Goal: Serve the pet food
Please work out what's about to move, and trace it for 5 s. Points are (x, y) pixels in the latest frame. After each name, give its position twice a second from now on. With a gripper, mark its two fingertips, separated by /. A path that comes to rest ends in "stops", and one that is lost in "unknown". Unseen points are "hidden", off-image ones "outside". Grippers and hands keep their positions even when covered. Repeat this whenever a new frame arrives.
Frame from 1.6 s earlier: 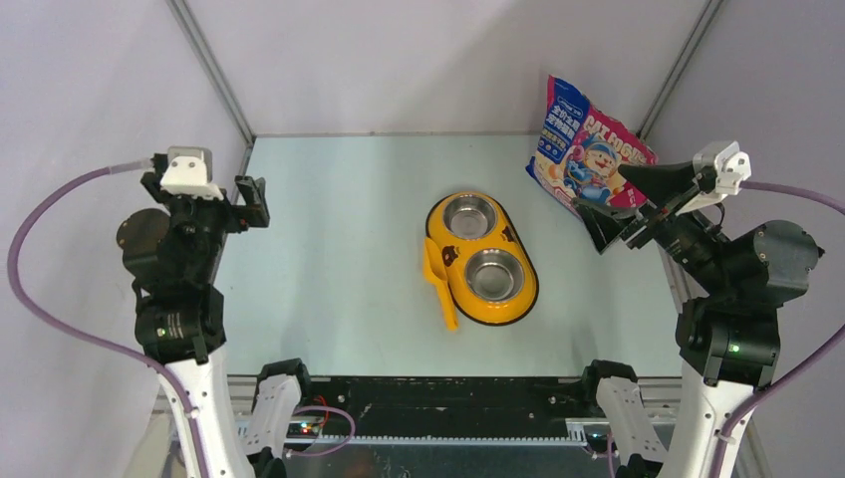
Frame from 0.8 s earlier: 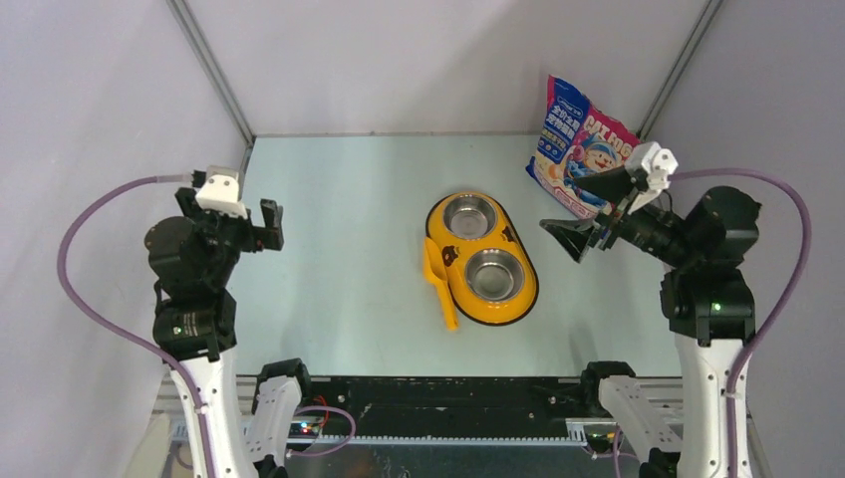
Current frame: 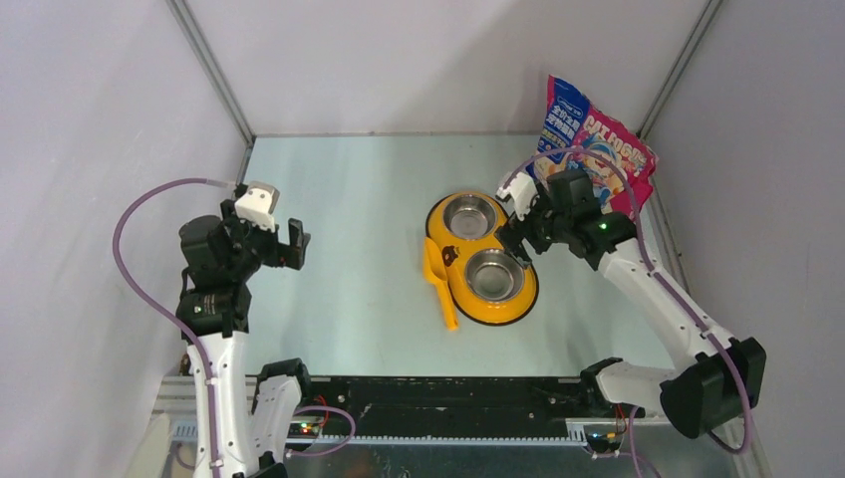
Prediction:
orange plastic scoop: (438, 280) (438, 280) (438, 280) (438, 280) (438, 280) (438, 280) (438, 280) (438, 280) (437, 281) (435, 282) (402, 273)
robot's left gripper: (267, 222)/(307, 234) (269, 223)/(310, 236) (269, 223)/(310, 236) (269, 223)/(310, 236) (269, 223)/(309, 236) (269, 223)/(309, 236) (311, 220)/(346, 240) (387, 215)/(413, 235) (410, 227)/(438, 244) (412, 245)/(429, 255) (420, 252)/(421, 252)
robot's right gripper: (506, 251)/(529, 220) (518, 247)/(542, 215) (529, 239)/(556, 210) (541, 244)/(567, 217) (551, 245)/(578, 220) (544, 254)/(568, 229) (533, 249)/(556, 226) (540, 246)/(565, 223) stops

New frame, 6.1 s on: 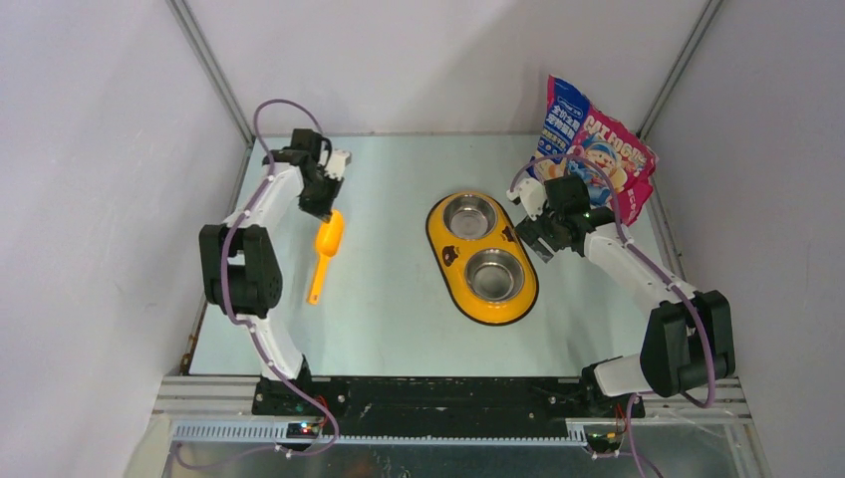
orange plastic scoop: (326, 252) (282, 238) (275, 242) (268, 247) stops
robot's left gripper: (328, 220)/(328, 220) (285, 205)/(285, 205) (274, 214)/(274, 214) (270, 215)/(270, 215) (270, 216)/(273, 217) (261, 213)/(284, 224) (258, 209)/(288, 223) (255, 199)/(288, 211) (264, 220)/(302, 229) (262, 232)/(302, 240) (268, 231)/(308, 239)
robot's right gripper: (541, 248)/(564, 224) (541, 248)/(564, 224) (541, 248)/(564, 224) (541, 248)/(564, 225) (541, 248)/(564, 225) (541, 249)/(564, 225) (541, 249)/(564, 225) (539, 250)/(562, 225) (537, 254)/(559, 229) (539, 264)/(558, 238) (507, 280)/(521, 252)

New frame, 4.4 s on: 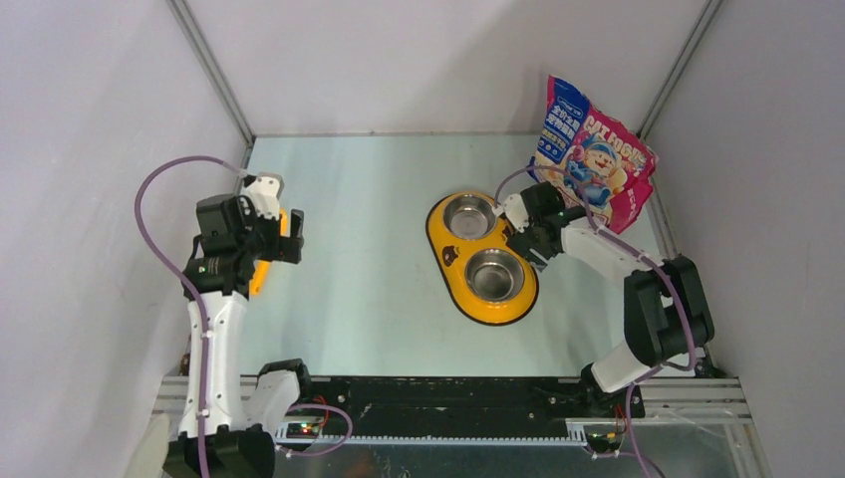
yellow double pet bowl: (482, 257) (471, 259) (458, 260) (450, 261) (448, 259) (444, 252) (425, 234) stops
robot's left gripper: (261, 232)/(301, 240) (267, 231)/(307, 240) (271, 232)/(310, 241) (273, 232)/(312, 241) (274, 231)/(312, 241) (276, 231)/(314, 240) (277, 231)/(314, 241) (310, 227)/(344, 244) (398, 202)/(424, 229) (426, 238)/(450, 265) (429, 257)/(442, 274)
robot's right gripper: (541, 260)/(561, 235) (520, 273)/(536, 246) (481, 294)/(492, 264) (472, 258)/(481, 226) (451, 263)/(458, 235) (434, 255)/(445, 231) (408, 223)/(425, 206) (441, 216)/(462, 193) (545, 249)/(574, 230) (568, 231)/(601, 217) (565, 234)/(597, 219)

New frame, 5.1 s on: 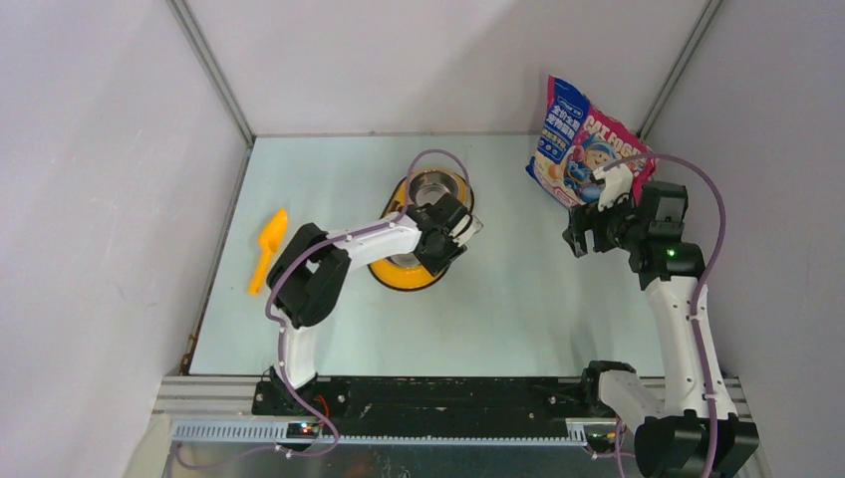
yellow double pet bowl: (421, 228) (398, 219) (375, 210) (354, 203) (351, 199) (349, 196) (349, 195) (349, 195) (345, 191) (341, 184) (340, 182)
robot's left gripper: (425, 260)/(435, 271) (387, 250)/(398, 261) (353, 239)/(366, 247) (329, 224)/(351, 243) (316, 216)/(339, 236) (305, 206)/(330, 226) (297, 198)/(323, 216) (296, 189)/(325, 205) (301, 208)/(327, 226) (292, 199)/(317, 216) (290, 189)/(316, 204)

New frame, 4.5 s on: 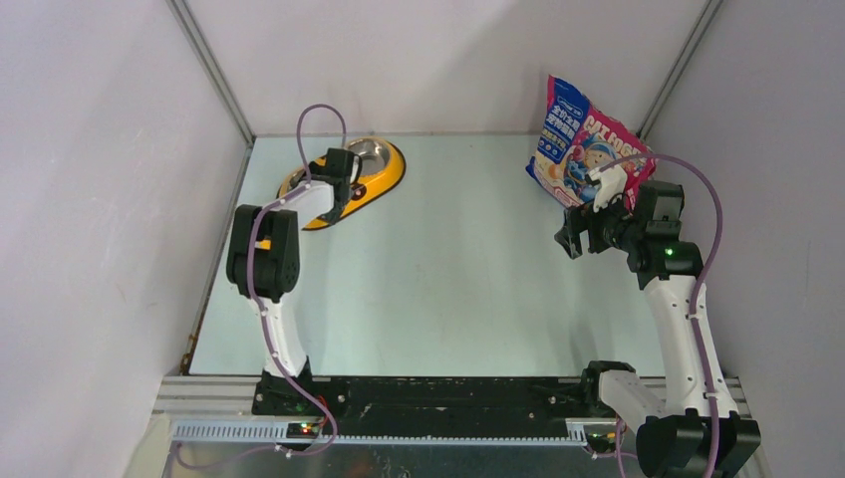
robot's left gripper: (291, 199)/(317, 215) (291, 189)/(316, 204) (303, 183)/(335, 194) (307, 169)/(330, 163) (324, 164)/(347, 155) (364, 151)/(390, 148) (374, 171)/(400, 166) (374, 171)/(401, 166) (380, 182)/(406, 176) (382, 169)/(409, 164) (318, 173)/(350, 169)

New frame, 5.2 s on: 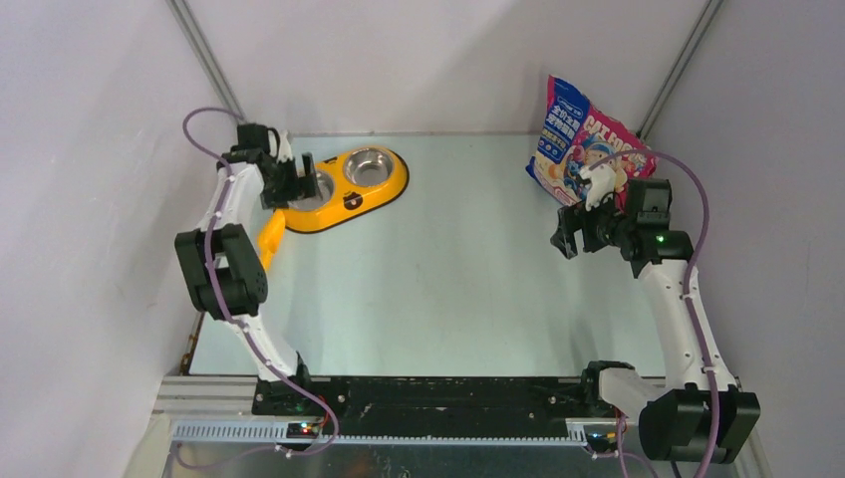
yellow double pet bowl: (343, 190) (344, 190) (352, 186) (360, 182) stops
robot's left gripper: (291, 206)/(323, 198) (313, 190)/(341, 181) (334, 195)/(361, 186) (355, 183)/(381, 175) (342, 183)/(370, 183) (332, 236)/(360, 247) (352, 179)/(380, 191) (446, 136)/(467, 150) (489, 167)/(507, 177) (495, 170)/(513, 183) (503, 164)/(521, 177)
robot's right gripper: (552, 239)/(581, 225) (556, 238)/(585, 224) (555, 239)/(583, 224) (555, 239)/(584, 225) (564, 224)/(598, 205) (591, 200)/(632, 186) (601, 213)/(645, 201) (629, 235)/(673, 233) (660, 221)/(686, 237) (682, 190)/(705, 212) (681, 192)/(681, 192)

